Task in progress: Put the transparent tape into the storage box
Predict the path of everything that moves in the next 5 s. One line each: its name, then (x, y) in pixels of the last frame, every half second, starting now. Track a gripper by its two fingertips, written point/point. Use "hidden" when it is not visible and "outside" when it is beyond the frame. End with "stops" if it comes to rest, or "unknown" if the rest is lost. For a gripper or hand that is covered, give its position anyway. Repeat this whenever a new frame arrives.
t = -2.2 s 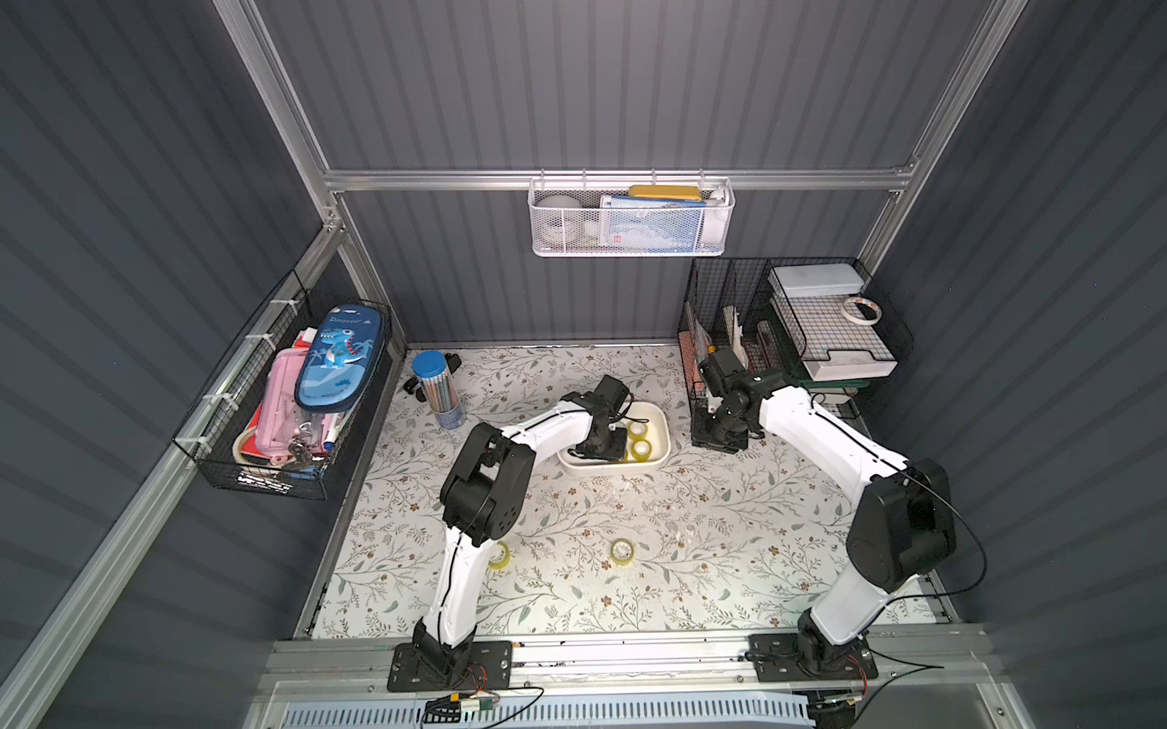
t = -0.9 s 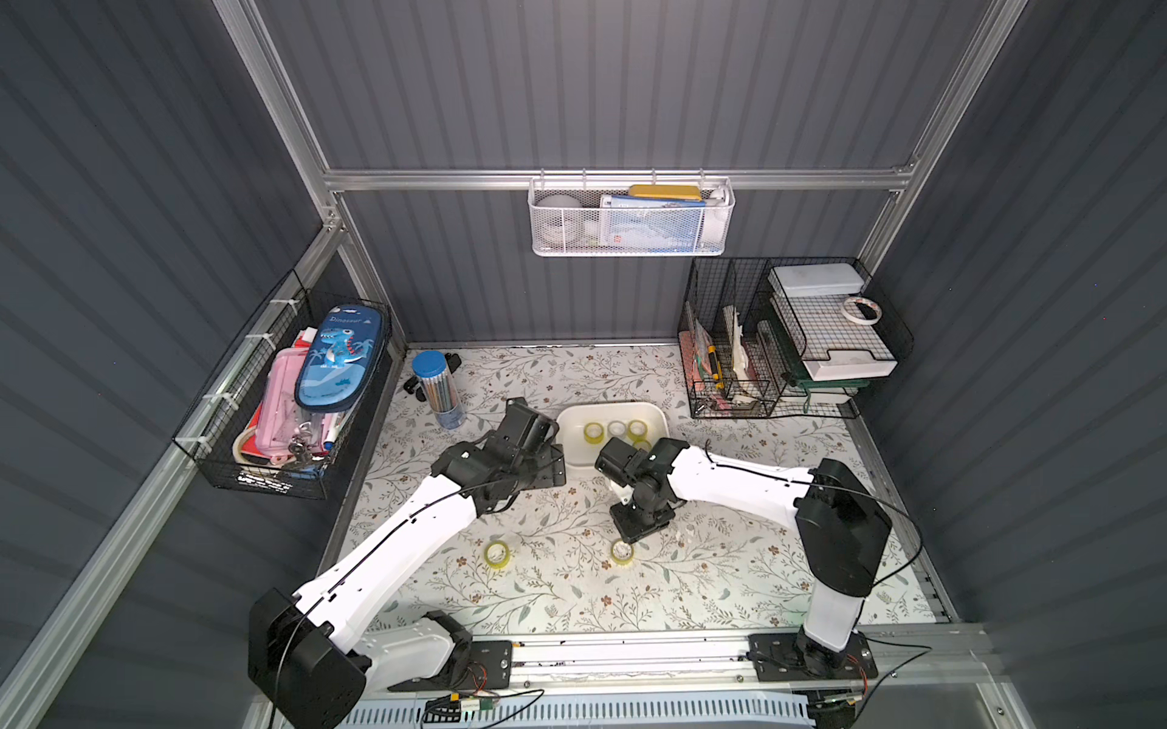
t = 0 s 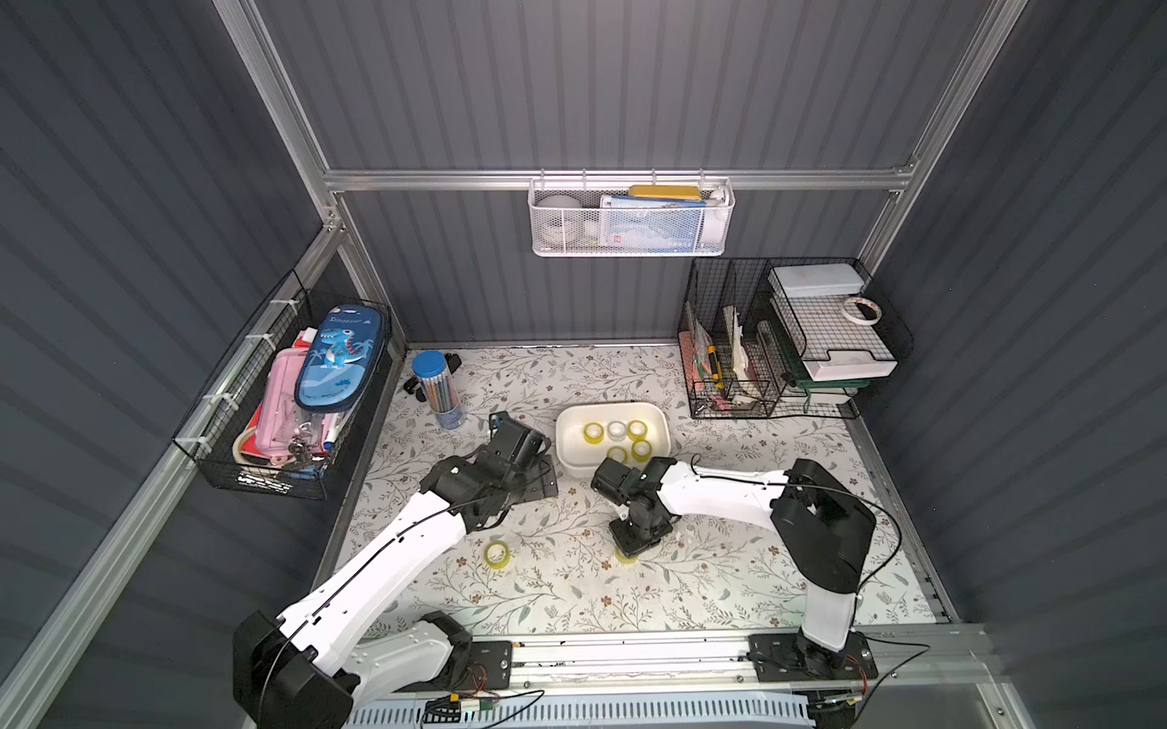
yellowish transparent tape roll: (625, 550) (608, 452) (594, 449) (591, 448) hidden hidden (596, 454) stops
robot's left gripper: (497, 482)/(545, 472) (497, 474)/(547, 467) (497, 465)/(547, 459) (496, 461)/(545, 454) (499, 452)/(548, 446) (502, 451)/(551, 446) (503, 451)/(551, 447) (504, 450)/(552, 445) (504, 450)/(552, 446) (494, 463)/(541, 455) (474, 542)/(521, 523)
robot's right gripper: (633, 548)/(635, 547) (614, 446)/(617, 445) (598, 450)/(600, 448) (594, 447)/(597, 445) (595, 447)/(598, 445) (595, 444)/(597, 443) (598, 454)/(600, 453) (599, 453)/(605, 450) (597, 454)/(607, 448) (597, 422)/(614, 417) (629, 443)/(647, 439)

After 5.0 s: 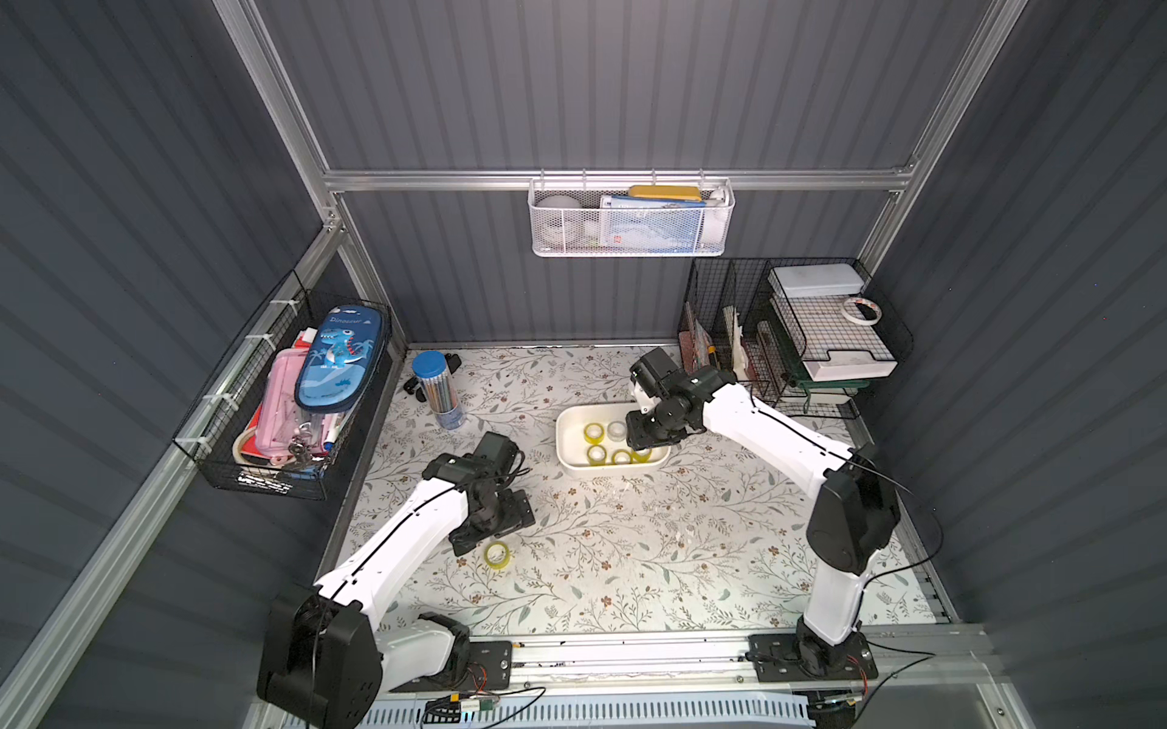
yellowish transparent tape roll: (496, 554) (496, 554) (496, 554) (496, 554) (496, 554) (496, 554) (498, 552) hidden hidden (561, 427) (569, 434)
robot's left gripper: (474, 542)/(521, 523) (467, 569)/(509, 539) (465, 576)/(496, 546) (470, 569)/(492, 546) (472, 572)/(494, 549) (480, 570)/(495, 556) (488, 560)/(493, 556) (496, 471)/(501, 468) (534, 420)/(540, 419) (553, 424)/(558, 424) (568, 432)/(573, 433)
robot's right gripper: (629, 443)/(647, 439) (645, 464)/(664, 461) (648, 467)/(667, 463) (649, 466)/(668, 463) (649, 467)/(668, 463) (652, 472)/(671, 469) (649, 471)/(677, 467) (646, 463)/(689, 458) (655, 445)/(697, 444) stops

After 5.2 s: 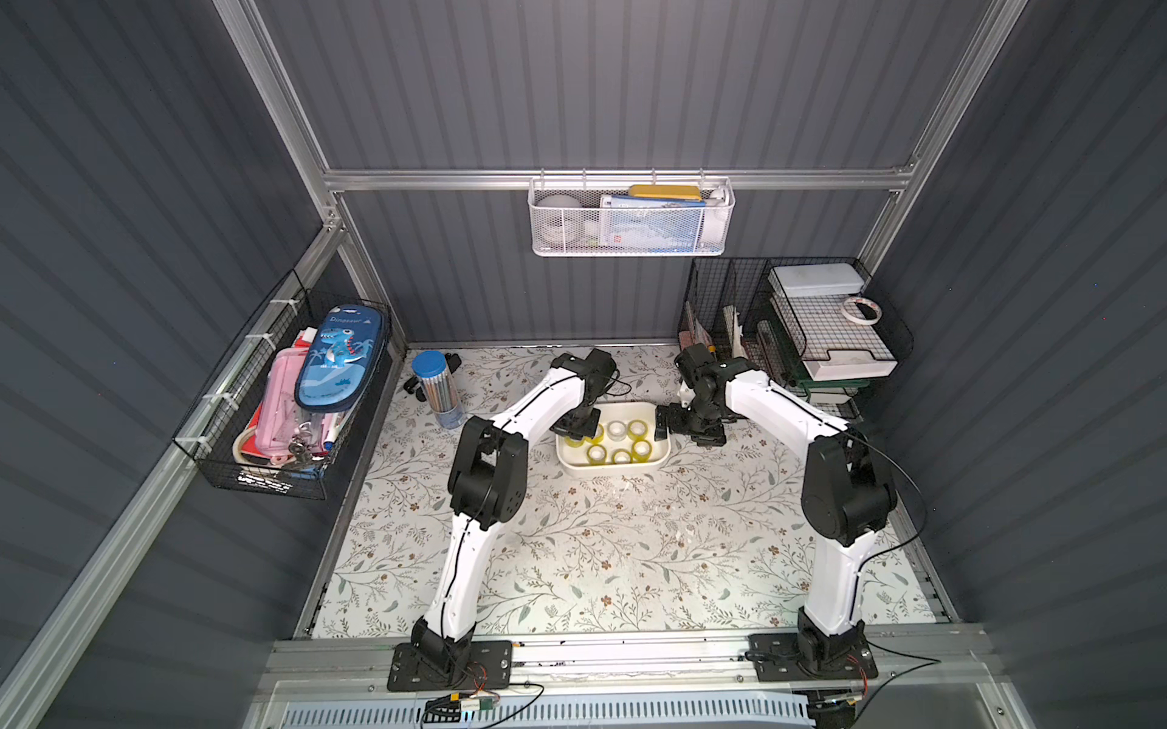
robot's left gripper: (566, 434)/(571, 435) (568, 440)/(572, 441) (570, 445)/(574, 447) (570, 447)/(577, 449) (568, 445)/(584, 450) (564, 437)/(583, 442) (542, 408)/(585, 415) (500, 426)/(548, 429) (444, 450)/(492, 448) (448, 450)/(491, 445) (457, 456)/(498, 452)
robot's right gripper: (656, 439)/(696, 443) (656, 439)/(696, 443) (653, 438)/(693, 442) (652, 436)/(691, 440) (651, 436)/(690, 441) (650, 435)/(689, 440) (659, 422)/(699, 424) (696, 406)/(741, 407) (720, 424)/(764, 430) (747, 421)/(791, 430) (763, 433)/(807, 443)

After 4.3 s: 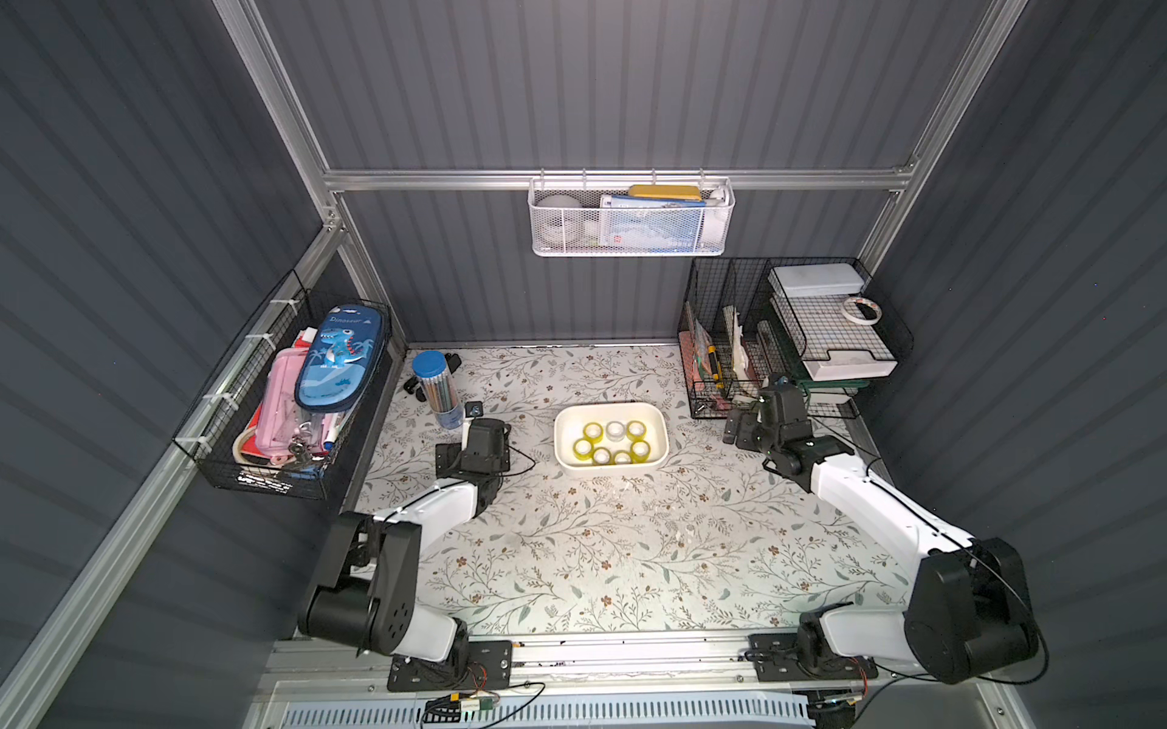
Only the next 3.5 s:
robot's right gripper: (731, 421)/(776, 427) (762, 433)/(807, 444) (755, 439)/(798, 446) (748, 435)/(790, 439) stops

